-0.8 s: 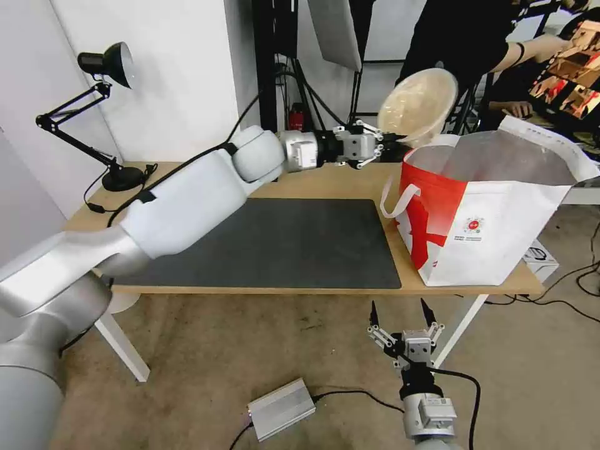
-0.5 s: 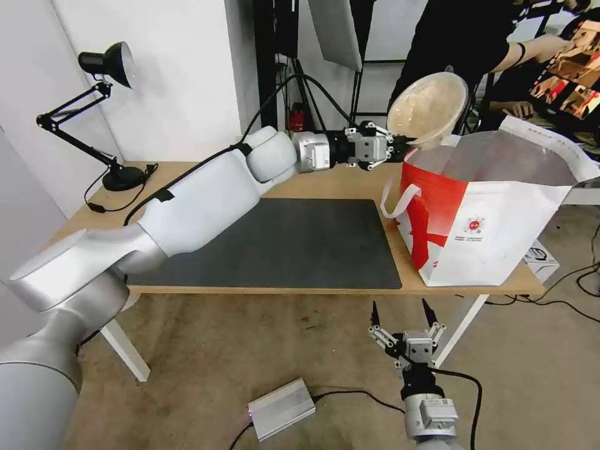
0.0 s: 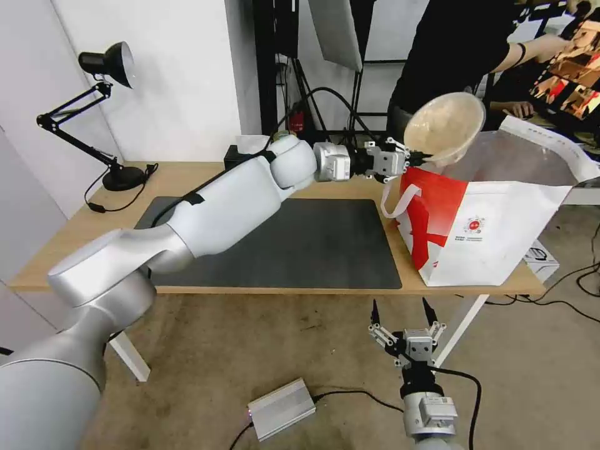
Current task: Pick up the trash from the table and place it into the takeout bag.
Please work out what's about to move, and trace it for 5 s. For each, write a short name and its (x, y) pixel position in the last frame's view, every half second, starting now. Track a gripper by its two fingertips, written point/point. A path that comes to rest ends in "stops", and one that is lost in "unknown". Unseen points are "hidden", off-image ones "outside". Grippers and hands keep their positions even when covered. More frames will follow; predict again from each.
translucent plastic takeout bowl: (444, 130) (453, 142) (460, 142) (463, 140) (465, 138) (469, 139) (472, 138) hidden hidden hidden hidden
robot's left gripper: (430, 157)/(430, 157) (438, 167)/(438, 167) (446, 168)/(446, 168) (449, 164)/(449, 164) (450, 162)/(450, 162) (455, 164)/(454, 164) (460, 157)/(457, 167) (464, 141)/(453, 179) (468, 110)/(458, 164) (429, 23)/(440, 86) outside/(334, 30)

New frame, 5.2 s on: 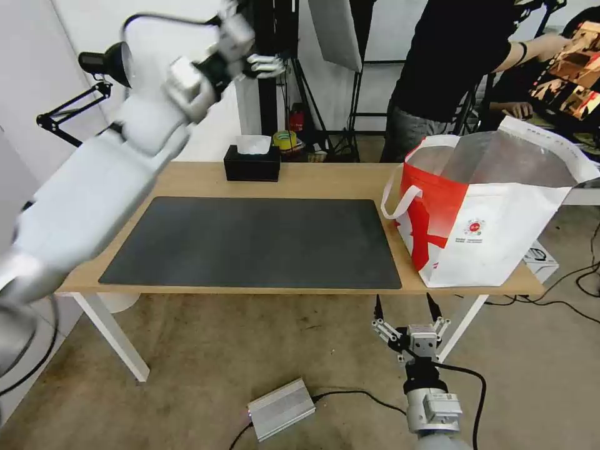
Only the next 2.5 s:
robot's left gripper: outside/(292, 45) (173, 77)/(221, 113) (125, 151)/(178, 175) (105, 227)/(162, 235) (120, 271)/(178, 271) (131, 296)/(187, 294)

